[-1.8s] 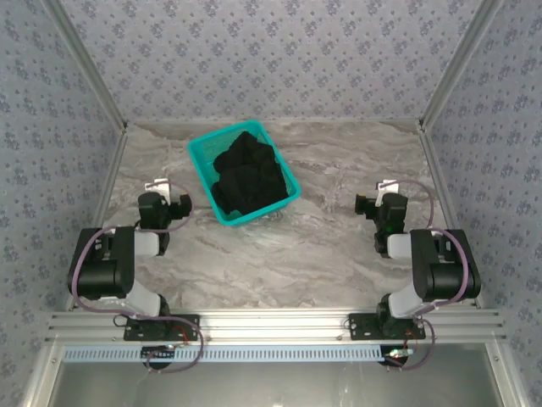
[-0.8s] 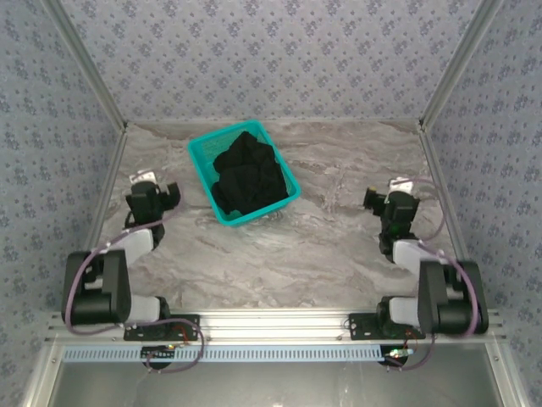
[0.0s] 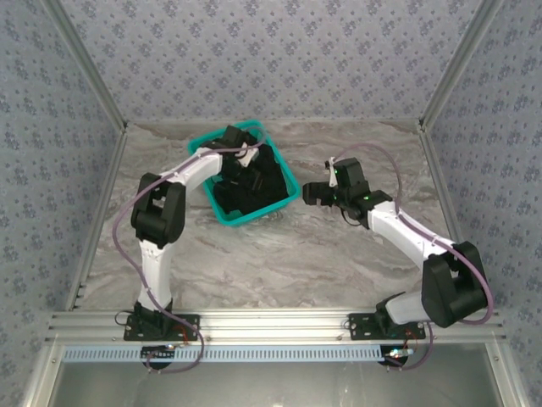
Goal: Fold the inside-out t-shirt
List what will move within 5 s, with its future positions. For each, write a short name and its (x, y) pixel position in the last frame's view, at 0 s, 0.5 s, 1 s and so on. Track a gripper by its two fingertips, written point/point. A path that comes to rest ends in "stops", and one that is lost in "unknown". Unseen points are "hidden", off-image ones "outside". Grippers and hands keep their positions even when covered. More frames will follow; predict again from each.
black t-shirt: (249, 176) (238, 172) (222, 142) (206, 112) (278, 151) (304, 168) (305, 169) (309, 169) stops
teal plastic basket: (243, 172) (243, 172) (208, 163) (172, 154) (165, 152) stops
robot's left gripper: (242, 181)/(256, 185) (223, 140)/(223, 140) (171, 60)/(172, 60) (172, 18)/(172, 18) (271, 87)/(280, 90) (236, 164)/(261, 168) (238, 195)/(261, 197) (263, 201)/(282, 210) (292, 212)/(306, 226) (306, 226)/(324, 243) (318, 224)/(330, 234)
robot's right gripper: (308, 190)/(335, 189) (298, 192)/(322, 194) (263, 177)/(273, 181) (223, 164)/(240, 168) (349, 164)/(373, 171) (329, 189)/(352, 192) (350, 193)/(359, 196) (347, 121)/(348, 121) (325, 98)/(325, 98) (331, 93)/(331, 93) (340, 94)/(341, 94)

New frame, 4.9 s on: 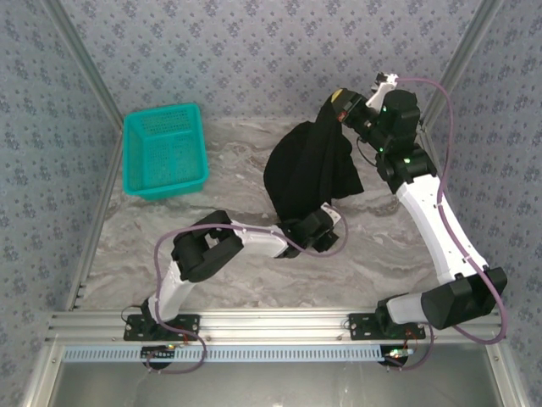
black t-shirt: (313, 167) (302, 160) (291, 153) (289, 140) (293, 122) (299, 123) (302, 188) (302, 201) stops
robot's left gripper: (318, 221)/(332, 234) (295, 213)/(295, 213) (174, 99)/(174, 99) (182, 59)/(182, 59) outside (234, 157)/(234, 157) (240, 243)/(254, 249) (255, 201)/(275, 206) (304, 267)/(307, 285) (306, 285)/(306, 296) (311, 275)/(313, 288)
robot's right gripper: (337, 94)/(337, 95) (351, 88)/(352, 88) (420, 67)/(421, 67) (422, 51)/(423, 51) outside (383, 150)/(383, 150) (382, 226)/(399, 233) (334, 209)/(351, 212) (355, 210)/(371, 218) (354, 212)/(370, 220) (346, 228)/(360, 234)

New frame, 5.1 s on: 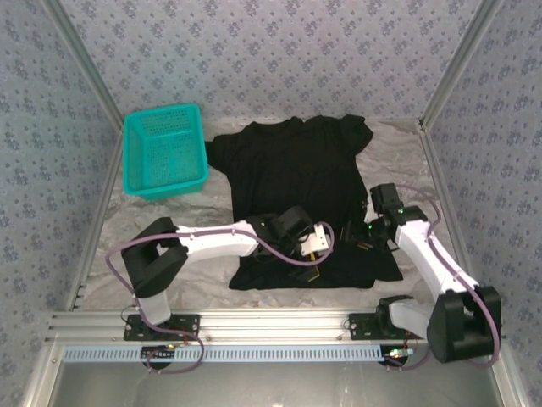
black t-shirt: (302, 201) (302, 201) (302, 201) (302, 201) (299, 199) (298, 197) (295, 193) (292, 190) (292, 185) (301, 189) (307, 190)
robot's left gripper: (313, 262)/(317, 274) (308, 252)/(312, 262) (310, 255)/(310, 255) (308, 233)/(308, 233) (304, 205)/(304, 205) (302, 200)/(302, 200) (301, 187)/(301, 187) (304, 180)/(304, 180) (323, 194)/(323, 194) (341, 231)/(341, 231) (347, 239)/(347, 239)
robot's right gripper: (345, 238)/(358, 243) (337, 259)/(351, 262) (341, 255)/(356, 259) (334, 249)/(348, 252) (310, 256)/(319, 254) (295, 251)/(301, 247) (286, 228)/(292, 225) (276, 207)/(283, 204) (278, 184)/(286, 182) (296, 192)/(307, 192) (295, 179)/(307, 182)

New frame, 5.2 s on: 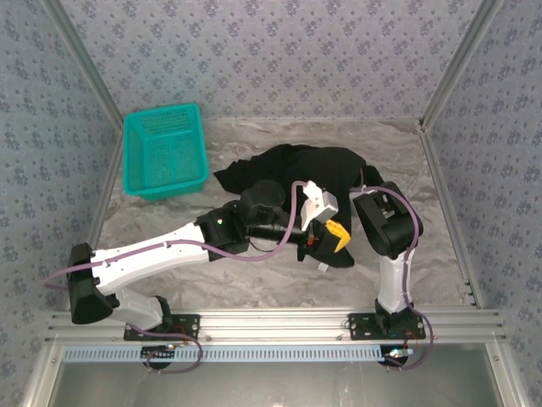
black t-shirt: (307, 188) (306, 183) (306, 183) (310, 181) (301, 177) (292, 173) (285, 195) (303, 180) (304, 181) (290, 179) (296, 174)
robot's left gripper: (349, 240)/(349, 240) (337, 230)/(337, 230) (336, 224)/(336, 224) (319, 195)/(319, 195) (224, 127)/(224, 127) (214, 136)/(214, 136) (220, 134)/(220, 134) (238, 177)/(238, 177) (238, 183)/(258, 185) (295, 173)/(298, 176) (309, 234)/(312, 240)
robot's right gripper: (292, 172)/(305, 175) (295, 168)/(310, 172) (300, 188)/(320, 189) (304, 186)/(304, 186) (310, 199)/(310, 199) (294, 192)/(295, 192) (286, 191)/(286, 191) (308, 120)/(309, 120) (302, 107)/(302, 107) (296, 114)/(296, 114) (307, 85)/(307, 85)

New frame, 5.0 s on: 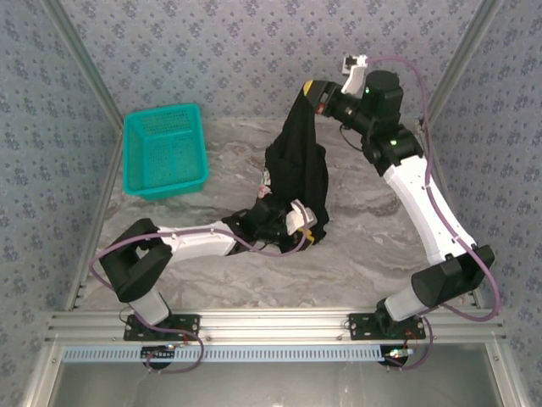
black t-shirt: (296, 174) (302, 164) (305, 207) (307, 219) (307, 218) (304, 216) (285, 208) (295, 230) (297, 237) stops
robot's left gripper: (310, 234)/(313, 240) (260, 183)/(277, 202) (256, 184)/(276, 188) (300, 208)/(314, 219) (310, 222)/(315, 226) (294, 184)/(294, 184) (253, 166)/(253, 166) (284, 217)/(284, 217) (292, 261)/(292, 261) (290, 269)/(290, 269) (281, 250)/(281, 250)
robot's right gripper: (307, 86)/(307, 86) (310, 102)/(310, 102) (328, 216)/(328, 216) (343, 259)/(343, 259) (346, 258)/(346, 258) (350, 233)/(351, 234) (364, 162)/(365, 162) (369, 198)/(379, 200) (333, 231)/(348, 235) (321, 216)/(338, 220) (317, 214)/(333, 212)

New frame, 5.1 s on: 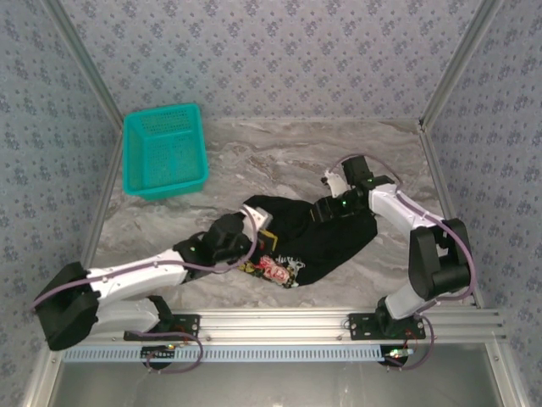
black t-shirt: (295, 237) (291, 235) (288, 218) (285, 199) (281, 148) (308, 148) (356, 157) (302, 216) stops
robot's left gripper: (276, 239)/(276, 239) (253, 220)/(253, 220) (253, 220)/(253, 220) (247, 194)/(247, 194) (194, 84)/(194, 84) (271, 91)/(271, 91) (246, 137)/(246, 137) (203, 228)/(218, 227) (228, 210)/(247, 211) (241, 218)/(250, 220) (240, 211)/(240, 211)
robot's right gripper: (314, 215)/(330, 211) (308, 214)/(320, 207) (314, 218)/(314, 217) (327, 181)/(328, 181) (372, 74)/(372, 74) (420, 55)/(421, 55) (338, 57)/(339, 57) (256, 176)/(257, 176) (276, 184)/(287, 179) (283, 252)/(297, 245) (308, 238)/(309, 238)

